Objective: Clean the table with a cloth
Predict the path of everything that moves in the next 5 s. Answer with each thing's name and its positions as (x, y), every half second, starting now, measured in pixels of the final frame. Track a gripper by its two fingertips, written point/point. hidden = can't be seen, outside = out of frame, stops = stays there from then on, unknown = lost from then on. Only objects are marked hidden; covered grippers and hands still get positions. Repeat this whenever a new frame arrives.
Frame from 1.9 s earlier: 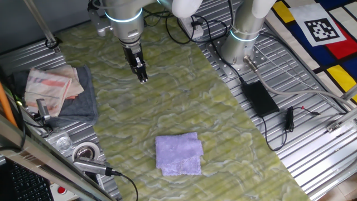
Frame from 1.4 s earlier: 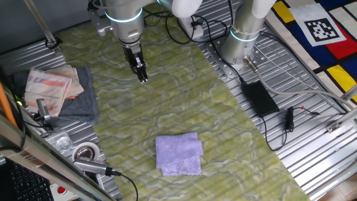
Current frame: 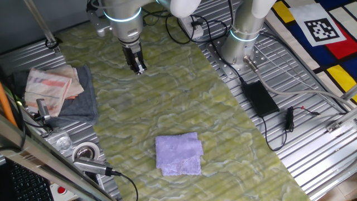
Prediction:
gripper: (139, 77)/(137, 72) (138, 74)/(138, 74) (138, 74)/(138, 74) (138, 74)/(138, 74) (138, 75)/(138, 75) (138, 75)/(138, 75) (150, 89)/(150, 89) (159, 105)/(159, 105) (159, 106)/(159, 106) (166, 114)/(166, 114) (176, 133)/(176, 133)

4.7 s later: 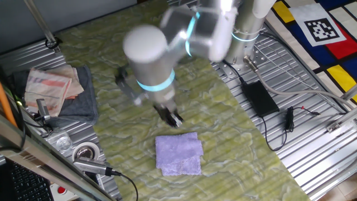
gripper: (174, 129)/(174, 129) (177, 132)/(177, 132) (176, 132)/(176, 132) (179, 143)/(179, 143) (180, 146)/(180, 146) (185, 151)/(182, 148) (185, 151)/(181, 147) (184, 151)/(180, 147) (184, 150)/(180, 147) (185, 151)/(181, 148) (189, 159)/(185, 156)

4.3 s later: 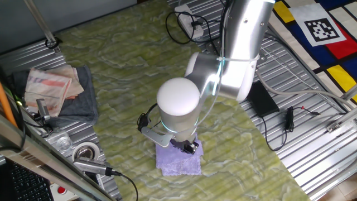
gripper: (185, 150)/(180, 147) (187, 155)/(183, 152) (188, 160)/(185, 157) (190, 162)/(182, 156) stops

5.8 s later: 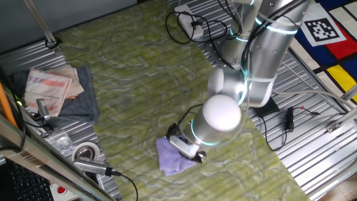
purple cloth: (178, 154) (176, 146) (176, 141) (176, 137) (176, 134) (176, 131) (176, 130) (176, 130) (176, 130) (173, 127) (169, 121)
gripper: (185, 157)/(185, 157) (184, 150)/(184, 149) (183, 142)/(183, 142) (184, 138)/(183, 137) (184, 133)/(184, 133) (184, 129)/(184, 129) (184, 129)/(184, 129) (184, 129)/(184, 129) (184, 129)/(184, 129) (181, 125)/(181, 125) (177, 120)/(176, 120)

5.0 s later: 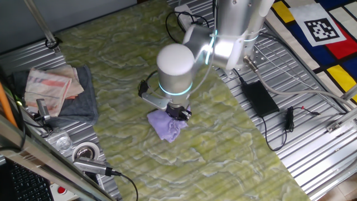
purple cloth: (169, 121) (165, 116) (162, 112) (159, 111) (159, 112) (159, 112) (159, 112) (158, 112) (154, 109) (150, 107) (147, 104)
gripper: (177, 120)/(176, 120) (172, 114)/(171, 114) (169, 110)/(168, 109) (166, 108)/(166, 107) (166, 108)/(165, 108) (166, 109)/(166, 109) (166, 109)/(165, 109) (166, 109)/(166, 109) (163, 108)/(162, 108) (155, 106)/(155, 106) (150, 101)/(150, 101)

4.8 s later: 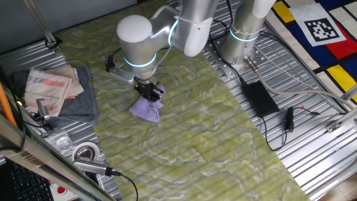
purple cloth: (148, 105) (147, 103) (146, 99) (145, 95) (145, 91) (146, 86) (147, 82) stops
gripper: (152, 102)/(151, 102) (149, 99)/(149, 99) (148, 96)/(147, 96) (147, 92)/(147, 92) (148, 87)/(147, 87) (149, 82)/(148, 82) (149, 78)/(149, 78) stops

